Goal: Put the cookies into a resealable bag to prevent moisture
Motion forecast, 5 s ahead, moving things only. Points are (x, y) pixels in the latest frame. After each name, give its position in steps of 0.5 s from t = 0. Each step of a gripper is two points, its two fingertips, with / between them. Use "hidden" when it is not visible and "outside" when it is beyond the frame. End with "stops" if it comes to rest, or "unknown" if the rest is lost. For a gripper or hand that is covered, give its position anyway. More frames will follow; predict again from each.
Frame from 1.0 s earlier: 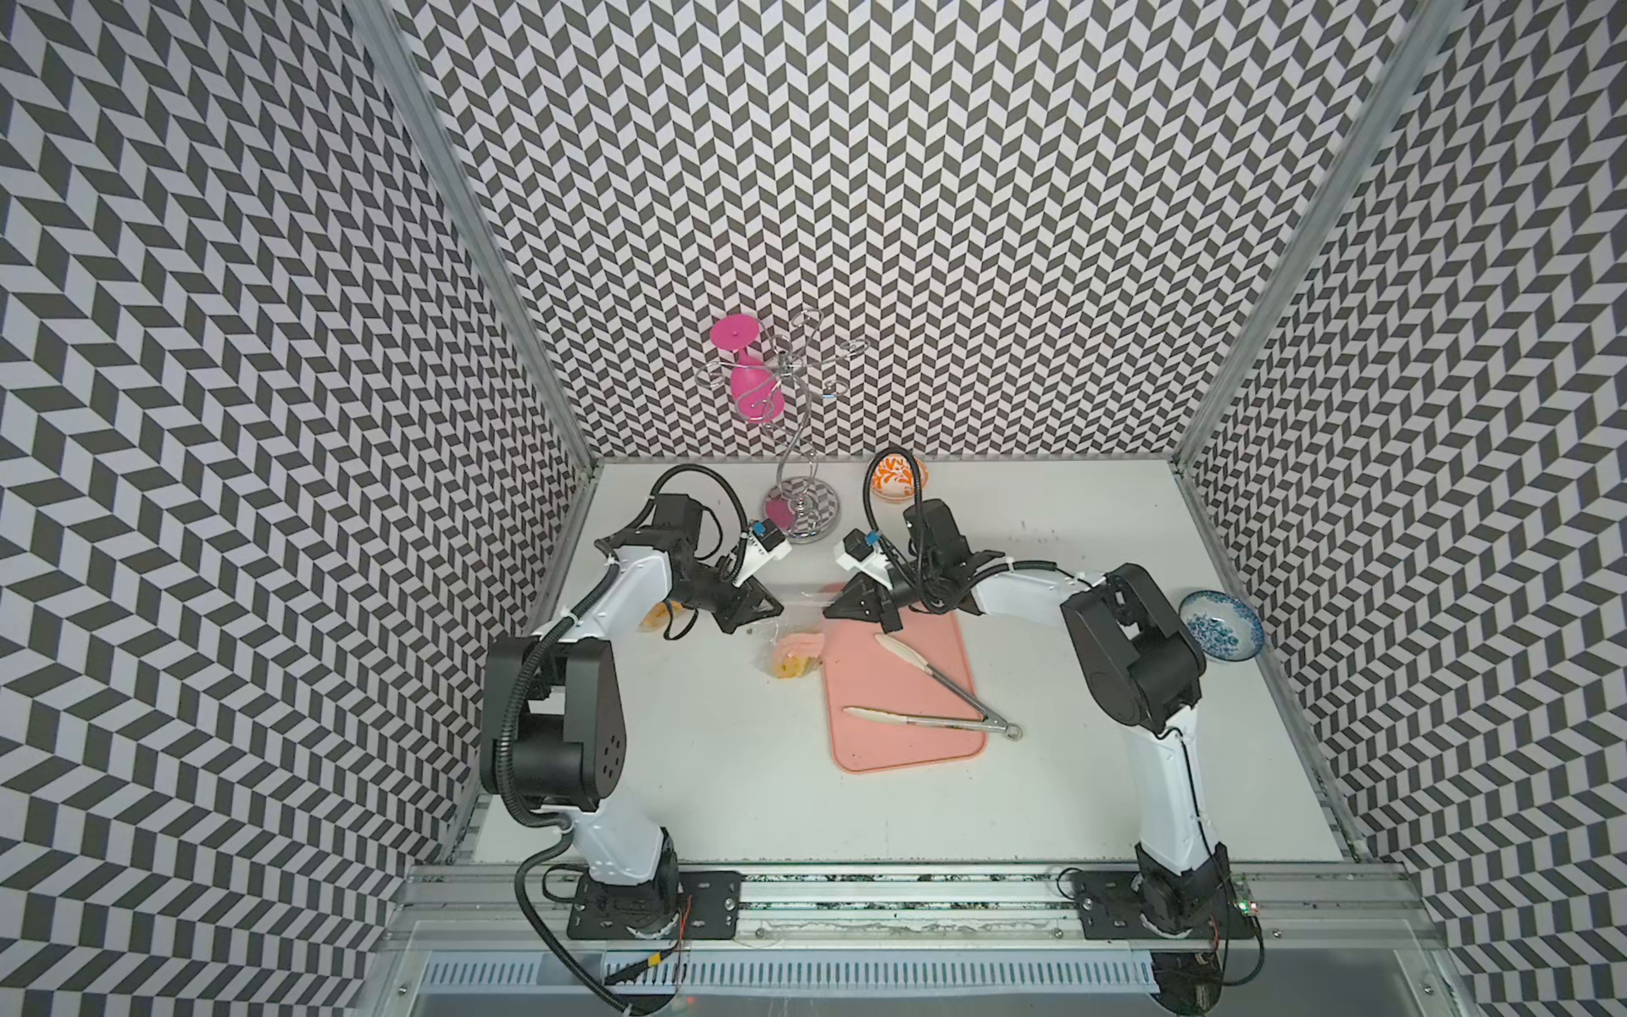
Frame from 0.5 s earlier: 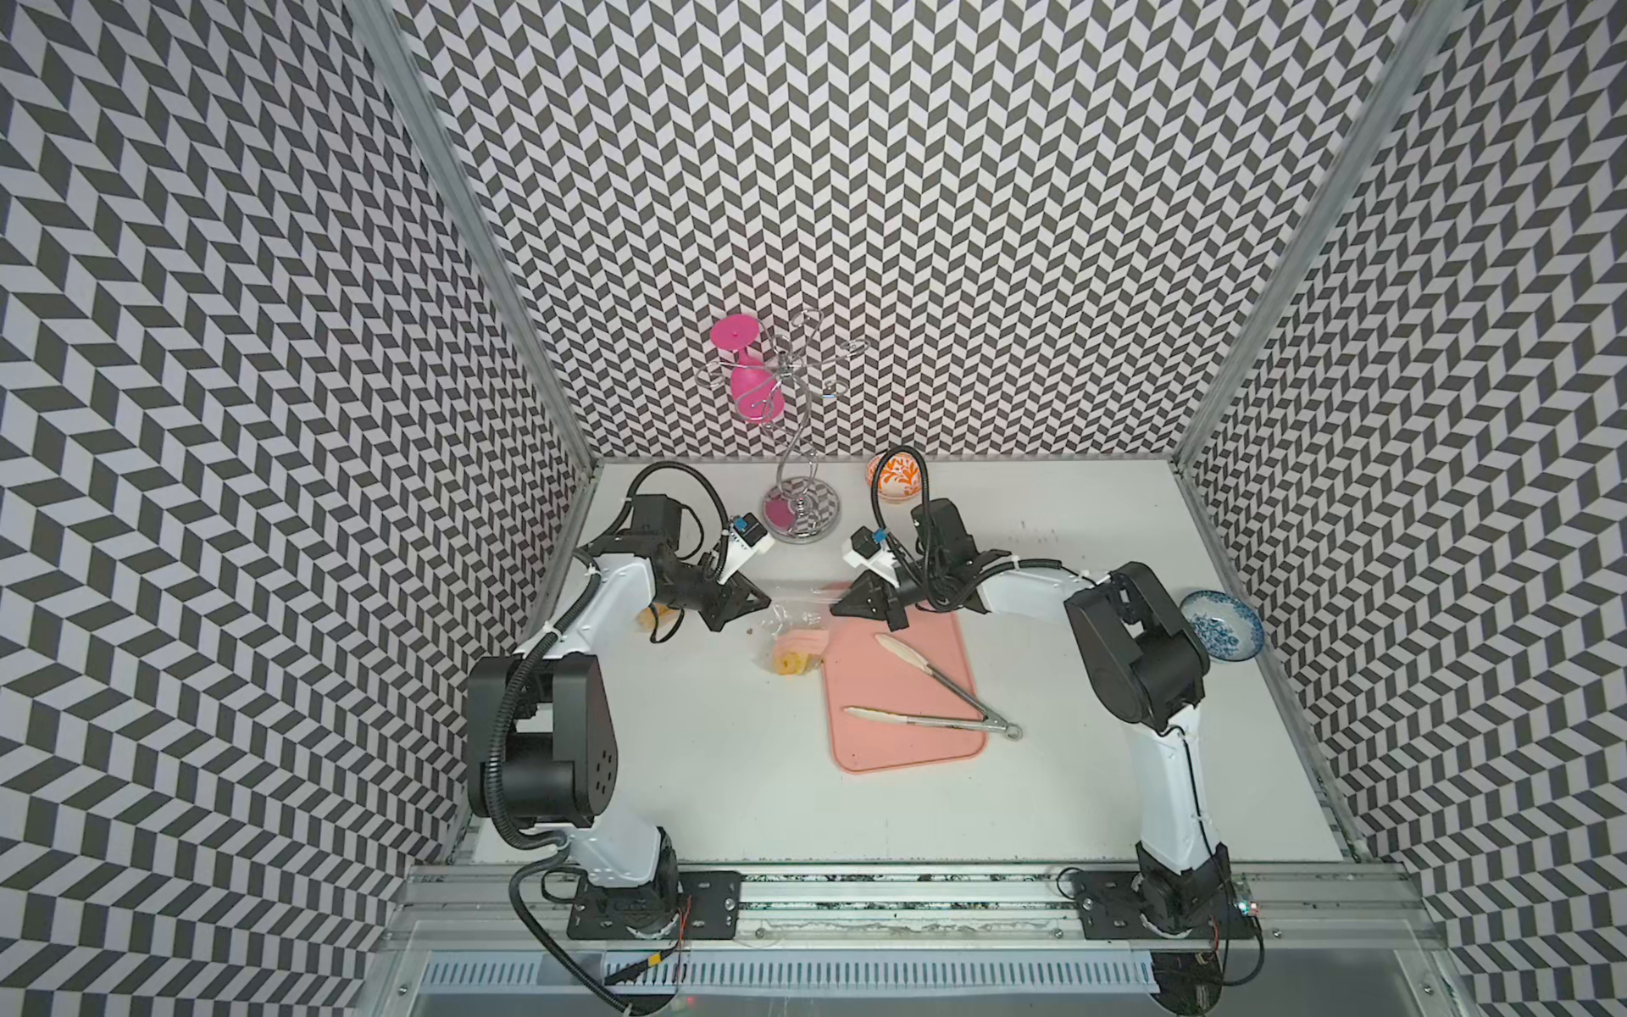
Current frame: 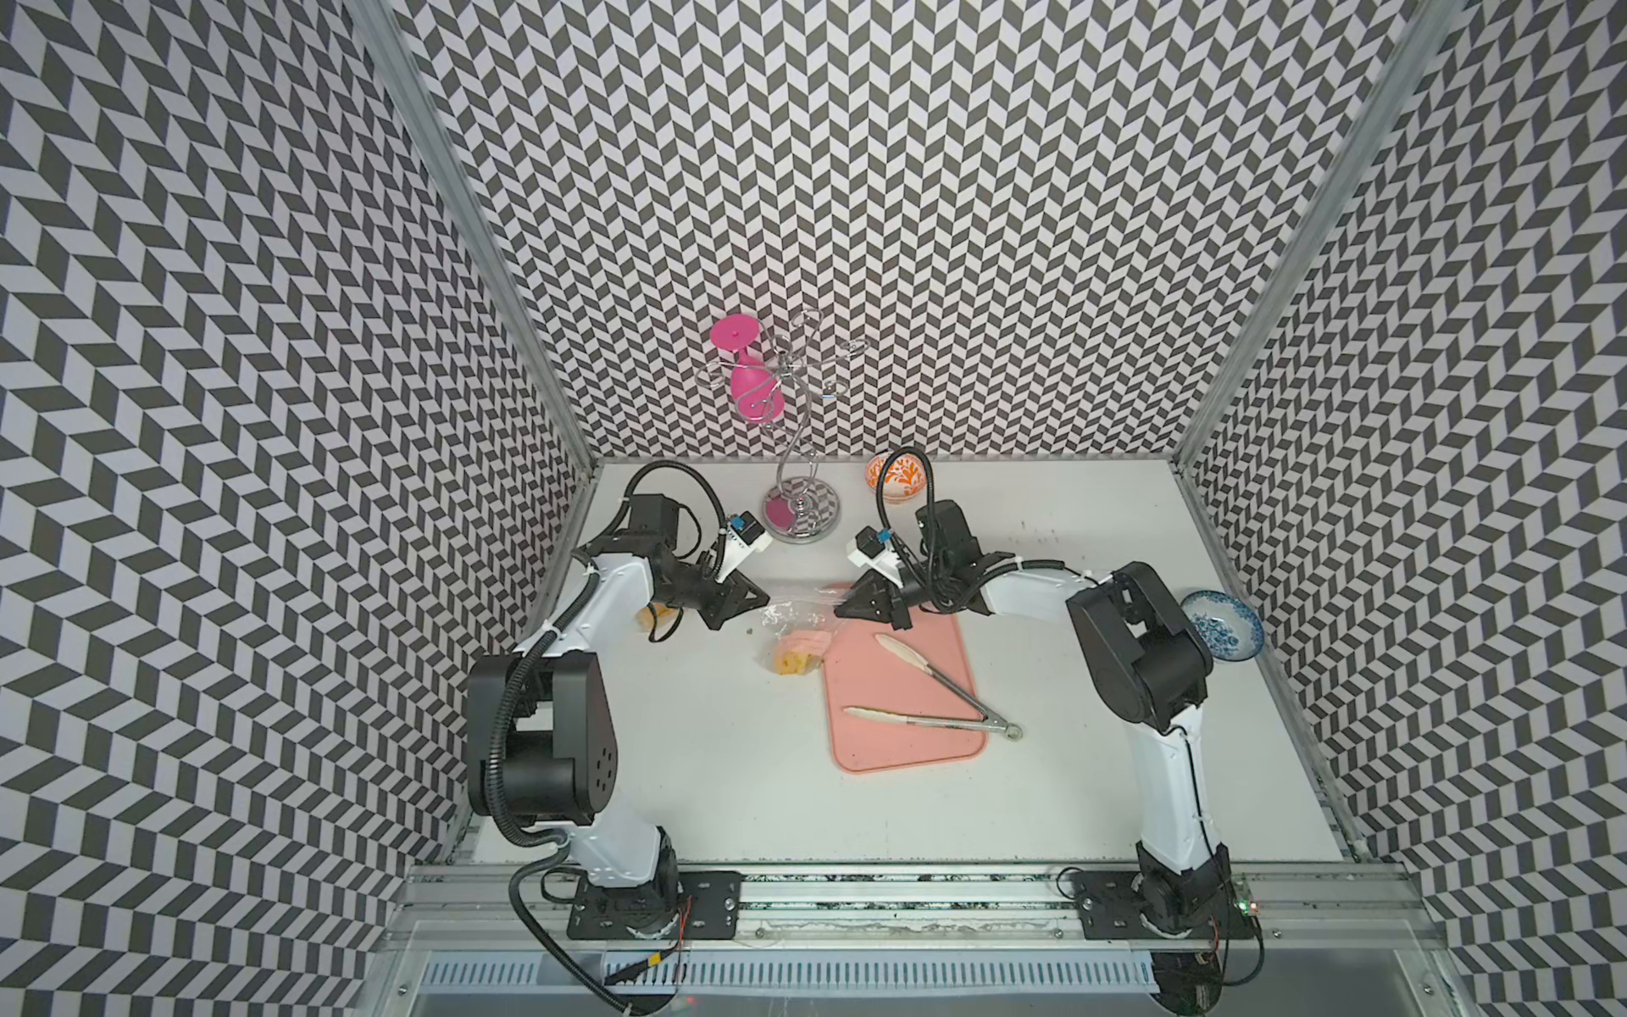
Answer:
clear resealable bag with cookies: (798, 633) (793, 636) (790, 636) (787, 633) (786, 631) (787, 631) (789, 629) (790, 627) (789, 624) (759, 610) (706, 588)
left gripper: (770, 597)/(770, 597) (768, 595)/(768, 595) (770, 595)/(770, 595) (770, 595)/(770, 595) (770, 595)/(770, 595) (770, 595)/(770, 595) (769, 594)/(769, 594) (767, 592)/(767, 592) (762, 589)/(762, 589) (724, 576)/(724, 576) (664, 564)/(662, 555)
right gripper: (834, 610)/(834, 610) (813, 595)/(813, 562) (792, 600)/(792, 578) (777, 596)/(777, 589) (780, 597)/(780, 597) (793, 600)/(793, 600) (806, 597)/(806, 597) (820, 593)/(820, 593) (832, 589)/(832, 589) (842, 588)/(844, 577) (868, 585)/(885, 554)

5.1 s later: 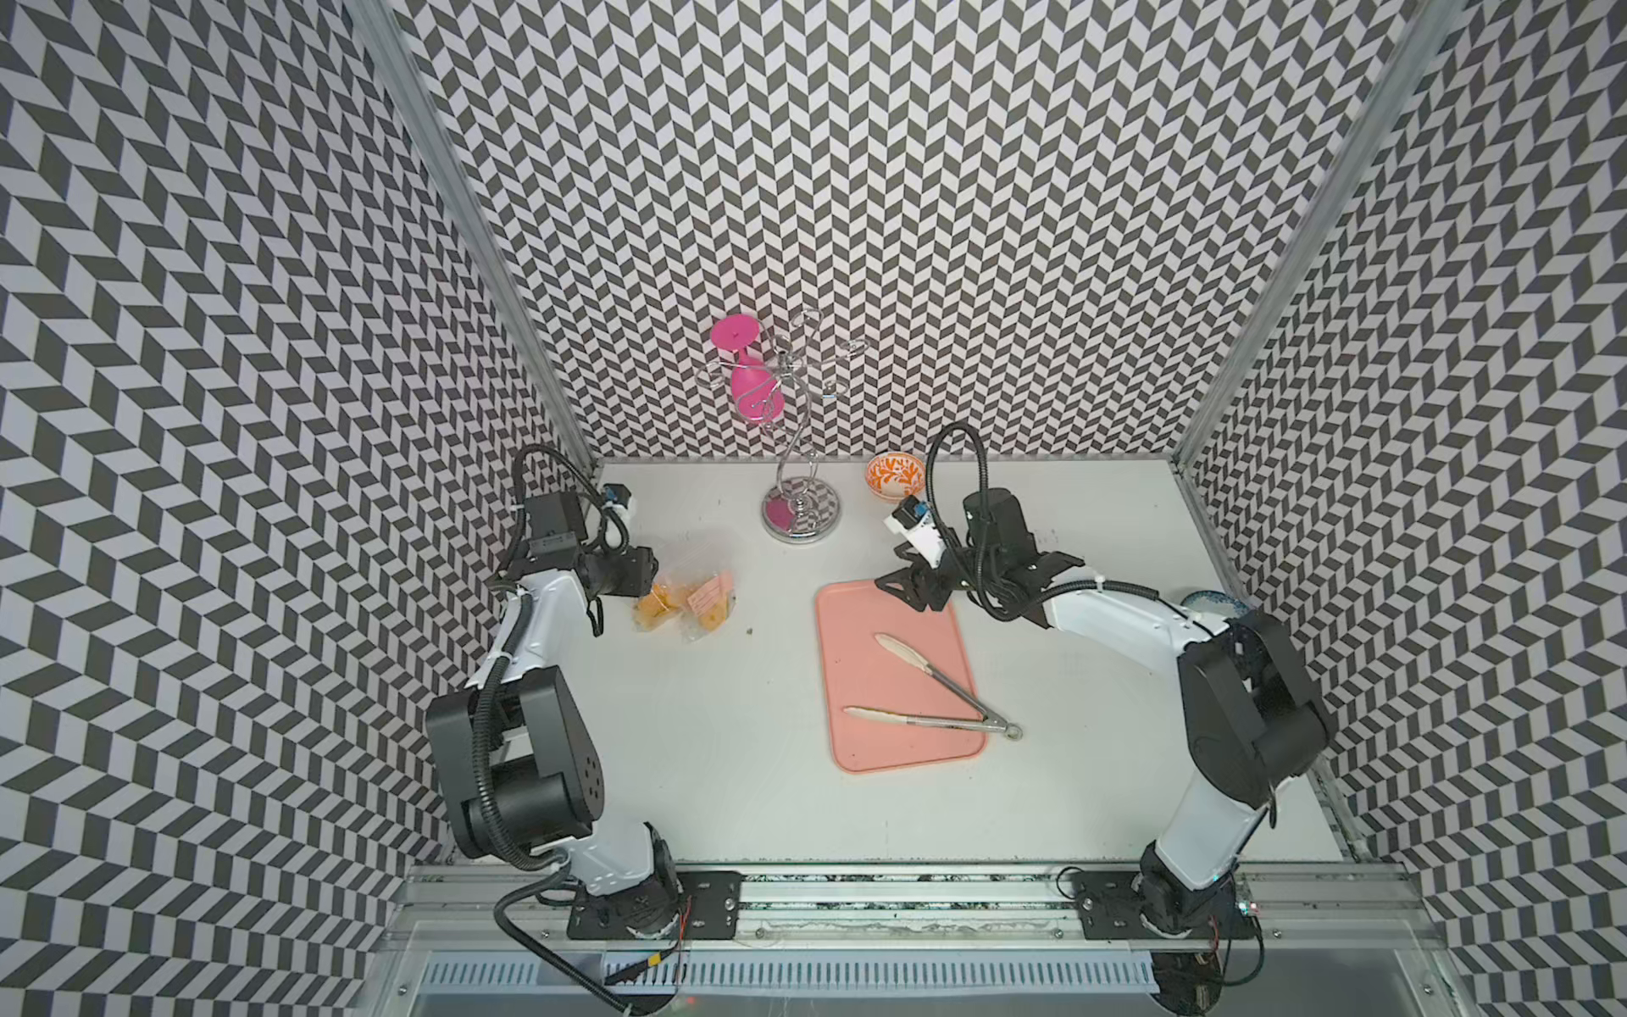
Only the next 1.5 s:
left gripper: (656, 564)/(653, 552) (658, 633)/(646, 590) (683, 637)/(672, 588) (707, 642)/(699, 586)
right gripper: (875, 582)/(895, 549) (1019, 608)/(1012, 559) (1035, 619)/(1034, 569) (1051, 631)/(1056, 578)

